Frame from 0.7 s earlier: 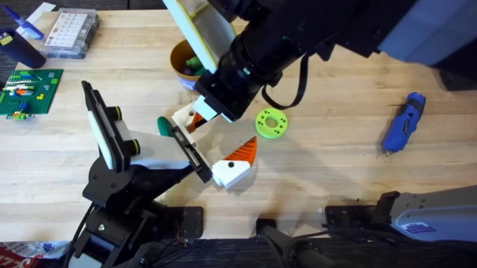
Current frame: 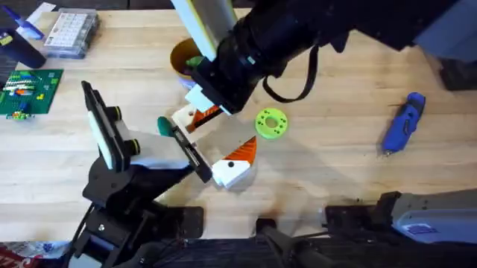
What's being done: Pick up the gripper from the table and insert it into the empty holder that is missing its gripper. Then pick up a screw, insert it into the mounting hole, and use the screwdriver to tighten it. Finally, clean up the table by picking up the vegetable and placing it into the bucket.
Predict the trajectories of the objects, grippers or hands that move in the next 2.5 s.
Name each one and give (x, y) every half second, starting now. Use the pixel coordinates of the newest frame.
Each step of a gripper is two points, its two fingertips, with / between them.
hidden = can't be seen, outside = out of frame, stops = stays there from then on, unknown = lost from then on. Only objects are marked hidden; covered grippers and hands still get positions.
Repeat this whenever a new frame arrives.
right gripper: (204, 100)/(220, 109) (196, 98)/(211, 106) (194, 103)/(208, 111) (193, 106)/(207, 113) stops

